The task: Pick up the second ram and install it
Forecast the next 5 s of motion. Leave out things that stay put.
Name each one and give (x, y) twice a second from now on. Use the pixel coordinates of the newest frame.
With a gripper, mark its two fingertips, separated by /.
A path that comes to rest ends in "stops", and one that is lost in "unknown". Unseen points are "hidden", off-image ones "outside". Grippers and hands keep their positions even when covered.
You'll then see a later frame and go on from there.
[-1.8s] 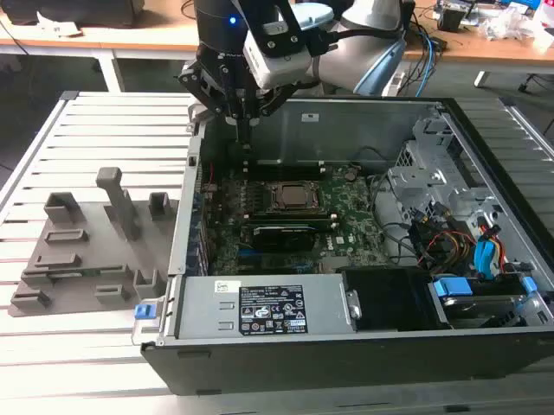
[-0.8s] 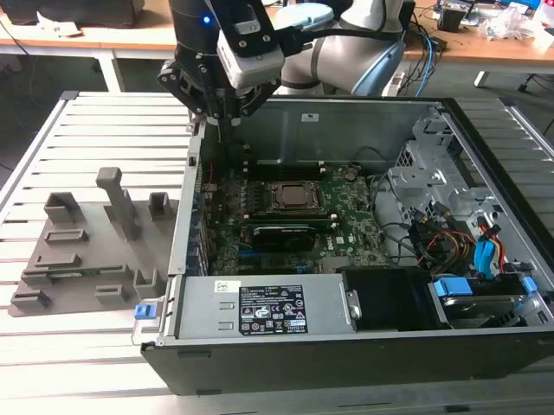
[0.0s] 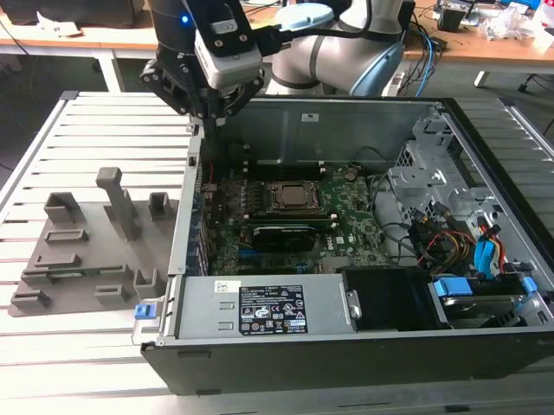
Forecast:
black two-finger robot gripper: (209, 143)/(214, 143) (192, 142)/(197, 142) (175, 142)/(180, 142) (159, 142)/(165, 142) (145, 143)/(150, 142) (133, 143)/(138, 142) (118, 143)/(123, 142) (107, 143)/(113, 142) (94, 143)/(100, 142) (80, 143)/(85, 142) (65, 143)/(71, 143)

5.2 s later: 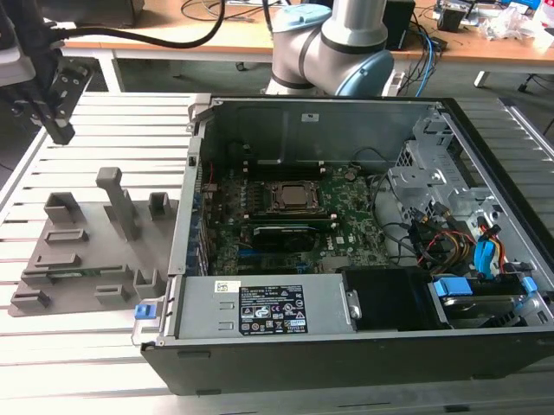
black two-finger robot gripper: (60, 144)/(65, 143) (47, 154)/(52, 153) (38, 164)/(43, 163) (32, 174)/(37, 173) (29, 179)/(35, 179) (28, 183)/(33, 183) stops

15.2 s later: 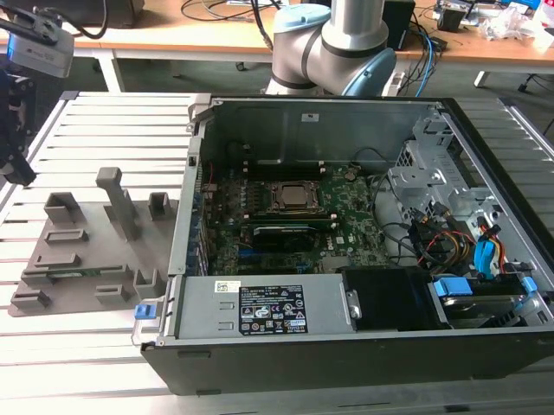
black two-finger robot gripper: (28, 184)/(31, 180) (28, 184)/(31, 180) (28, 184)/(31, 180) (28, 184)/(31, 180) (27, 185)/(31, 179) (25, 188)/(32, 178) (23, 191)/(33, 176) (20, 194)/(34, 175) (18, 197)/(36, 173) (20, 199)/(37, 175) (21, 201)/(38, 176)

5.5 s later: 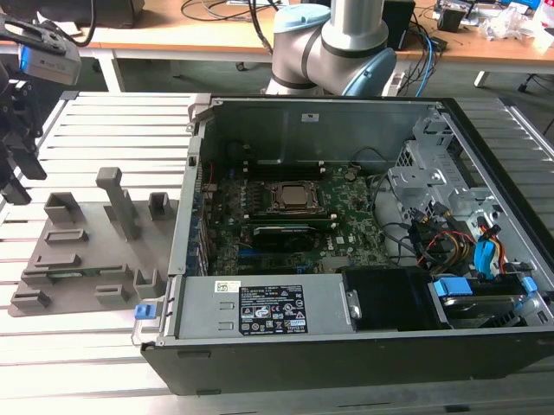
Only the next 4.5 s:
black two-finger robot gripper: (22, 202)/(39, 178) (25, 204)/(40, 180) (26, 206)/(42, 182) (28, 208)/(43, 184) (30, 212)/(45, 187) (32, 214)/(48, 190) (33, 216)/(49, 192) (34, 218)/(50, 193) stops

